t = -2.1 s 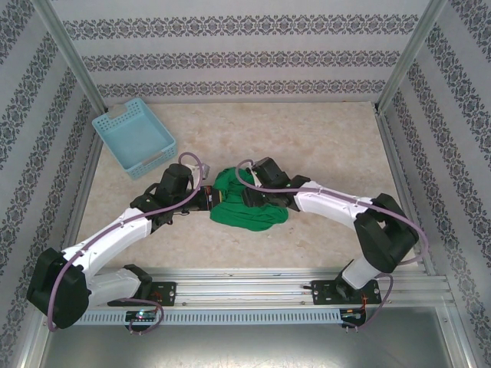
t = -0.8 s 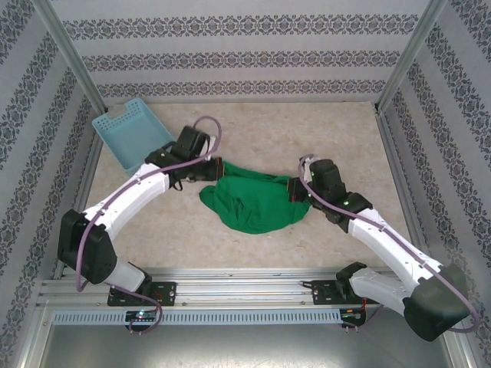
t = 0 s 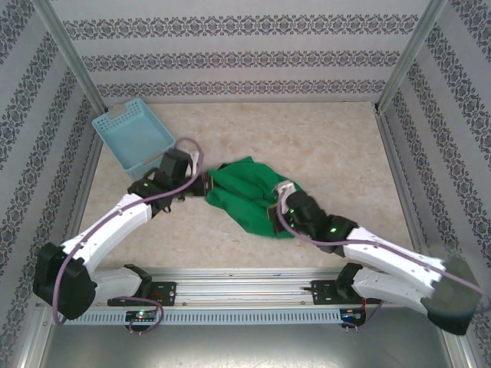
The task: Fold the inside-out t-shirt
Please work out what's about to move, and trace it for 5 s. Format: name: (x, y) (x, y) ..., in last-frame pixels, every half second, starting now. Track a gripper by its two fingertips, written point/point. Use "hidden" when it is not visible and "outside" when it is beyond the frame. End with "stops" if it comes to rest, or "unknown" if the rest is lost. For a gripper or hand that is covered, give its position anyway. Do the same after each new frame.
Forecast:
green t-shirt: (253, 196) (253, 201) (255, 204) (255, 204) (255, 204) (255, 193) (255, 175) (256, 189) stops
robot's left gripper: (210, 181)/(210, 181) (191, 192)/(199, 191) (217, 207)/(231, 207) (244, 203)/(259, 203) (252, 207)/(253, 207) (225, 174)/(225, 174) (212, 154)/(212, 154) (218, 210)/(227, 208) (221, 206)/(232, 205) (222, 213)/(233, 212) (217, 209)/(228, 208)
robot's right gripper: (270, 208)/(270, 207) (260, 205)/(274, 199) (300, 194)/(316, 201) (280, 199)/(297, 205) (269, 194)/(283, 198) (277, 168)/(277, 169) (289, 162)/(289, 162) (284, 205)/(294, 208) (263, 212)/(273, 211) (262, 210)/(267, 209) (264, 197)/(264, 197)

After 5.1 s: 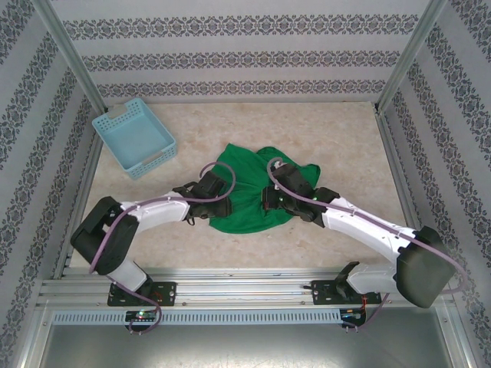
robot's left gripper: (216, 209)/(227, 208) (235, 203)/(250, 207) (244, 206)/(244, 206) (245, 207)/(245, 207) (246, 205)/(246, 205) (247, 206)/(247, 206) (245, 204)/(245, 204) (240, 197)/(240, 197) (247, 199)/(247, 199) stops
robot's right gripper: (265, 195)/(265, 195) (259, 193)/(259, 193) (270, 191)/(270, 191) (278, 183)/(281, 184) (270, 200)/(278, 199) (267, 198)/(275, 197) (267, 198)/(268, 198) (277, 191)/(277, 191) (284, 178)/(284, 178) (274, 183)/(283, 182) (266, 203)/(275, 203)

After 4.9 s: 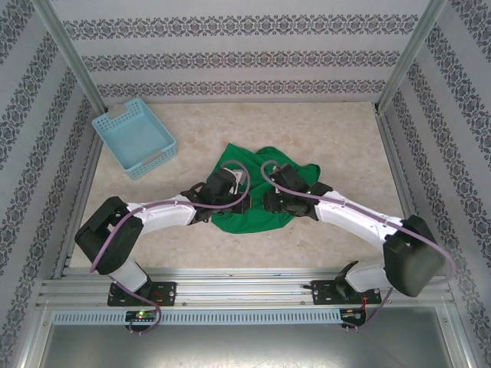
robot's left gripper: (249, 201)/(249, 201) (250, 201)/(250, 202) (250, 202)/(251, 202) (250, 202)/(251, 202) (244, 199)/(244, 199) (239, 197)/(246, 198) (266, 202)/(272, 204) (269, 189)/(275, 190) (274, 189)/(281, 191) (270, 195)/(271, 195) (283, 198)/(283, 198)
robot's right gripper: (268, 202)/(276, 201) (268, 199)/(278, 200) (268, 195)/(277, 195) (269, 194)/(277, 194) (267, 192)/(267, 192) (283, 194)/(283, 194) (281, 192)/(282, 192) (291, 193)/(292, 193) (299, 193)/(299, 193) (303, 194)/(303, 194) (310, 200)/(311, 201)

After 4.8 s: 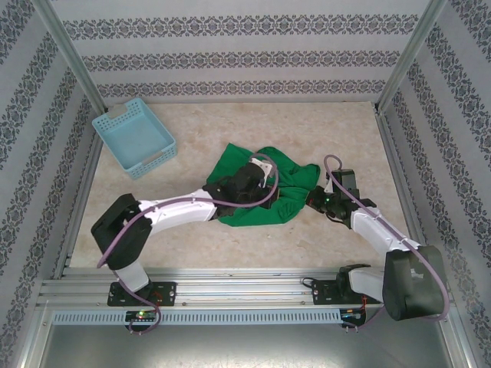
robot's left gripper: (276, 191)/(276, 192) (283, 204)/(283, 204) (284, 202)/(284, 202) (284, 206)/(284, 206) (283, 206)/(283, 206) (278, 202)/(278, 202) (269, 199)/(276, 202) (261, 197)/(270, 199) (244, 198)/(253, 197) stops
robot's right gripper: (308, 198)/(309, 198) (306, 194)/(315, 198) (287, 209)/(297, 211) (290, 191)/(298, 193) (291, 195)/(291, 195) (298, 194)/(298, 194) (308, 196)/(308, 196) (311, 209)/(311, 209) (319, 214)/(320, 215) (312, 215)/(320, 219) (303, 222)/(314, 226)

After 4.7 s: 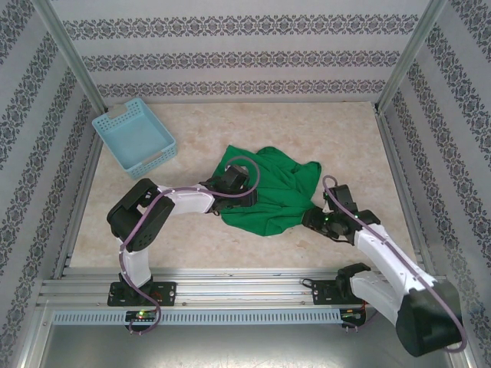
green t-shirt: (263, 191) (262, 190) (262, 190) (263, 188) (264, 186) (264, 186) (267, 185) (269, 186) (269, 187) (270, 188) (266, 180)
robot's left gripper: (243, 197)/(252, 197) (243, 197)/(252, 197) (240, 196)/(249, 196) (228, 195)/(239, 193) (226, 195)/(238, 194) (229, 193)/(245, 195) (229, 190)/(248, 195) (234, 196)/(255, 208) (231, 197)/(251, 208) (218, 187)/(237, 192) (216, 195)/(218, 195)
robot's right gripper: (305, 220)/(314, 225) (302, 219)/(313, 224) (310, 218)/(311, 219) (325, 209)/(326, 209) (334, 200)/(334, 200) (319, 199)/(320, 199) (323, 207)/(323, 207) (337, 192)/(337, 192) (339, 197)/(340, 197) stops

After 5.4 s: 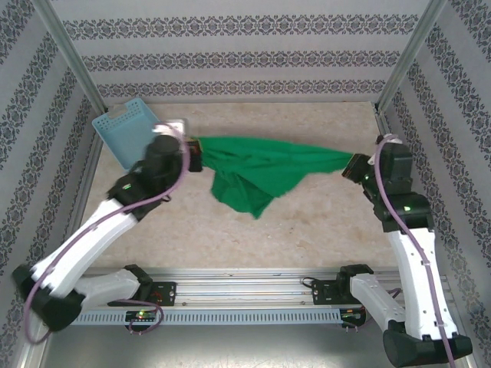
green t-shirt: (259, 166) (240, 186) (242, 216) (241, 211) (250, 187) (254, 174) (237, 204) (235, 204) (233, 203) (235, 204) (237, 205)
robot's left gripper: (196, 143)/(196, 143) (233, 155)/(233, 155) (243, 184)/(262, 189) (204, 206)/(223, 207) (214, 170)/(214, 170) (204, 180)/(208, 180) (238, 194)/(255, 199) (251, 214)/(256, 216) (235, 186)/(235, 186) (245, 209)/(245, 209) (251, 213)/(251, 213)
robot's right gripper: (355, 160)/(356, 160) (344, 163)/(345, 163) (320, 179)/(335, 187) (283, 194)/(294, 198) (305, 158)/(305, 158) (314, 183)/(315, 183) (314, 212)/(315, 213) (316, 209)/(316, 209) (320, 193)/(321, 193) (318, 195)/(326, 199) (277, 208)/(289, 210)

